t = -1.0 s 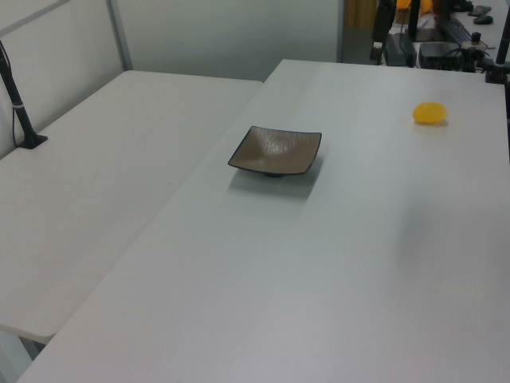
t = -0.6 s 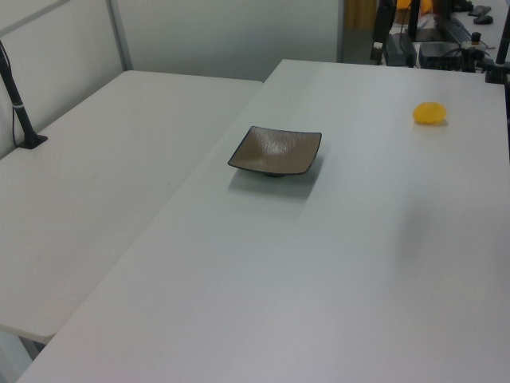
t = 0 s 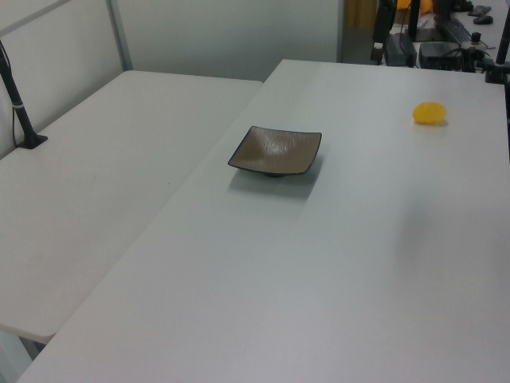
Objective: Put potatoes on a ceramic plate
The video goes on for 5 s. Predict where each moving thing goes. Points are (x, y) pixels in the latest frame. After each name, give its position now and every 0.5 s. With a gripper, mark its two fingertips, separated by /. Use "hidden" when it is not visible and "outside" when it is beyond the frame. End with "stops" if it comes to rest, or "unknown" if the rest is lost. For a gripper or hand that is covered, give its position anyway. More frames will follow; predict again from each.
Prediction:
yellow potato: (430, 113) (430, 113) (430, 113) (430, 113) (430, 113) (430, 113) (430, 113) (430, 113) (430, 113) (429, 111) (422, 86)
gripper: (381, 50)/(376, 61) (382, 51)/(380, 63) (390, 45)/(394, 57) (409, 38)/(413, 49) (413, 56)/(415, 69) (418, 74)/(420, 90) (422, 87)/(424, 105) (425, 97)/(429, 115) (429, 107)/(433, 124) (429, 110)/(432, 122) (422, 86)/(425, 98)

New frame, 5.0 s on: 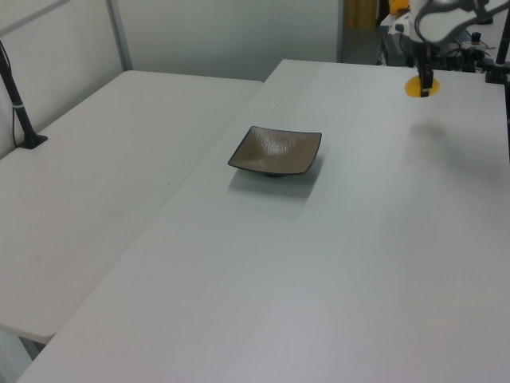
yellow potato: (422, 86) (394, 57) (366, 50) (319, 77) (290, 113) (280, 137) (277, 147) stops
gripper: (422, 86)/(425, 97) (396, 60)/(397, 68) (368, 53)/(367, 61) (319, 77)/(314, 86) (293, 114)/(287, 123) (283, 137)/(276, 146) (284, 140)/(275, 153) (282, 127)/(271, 140) (322, 76)/(313, 87) (392, 32)/(386, 41) (401, 41)/(394, 49)

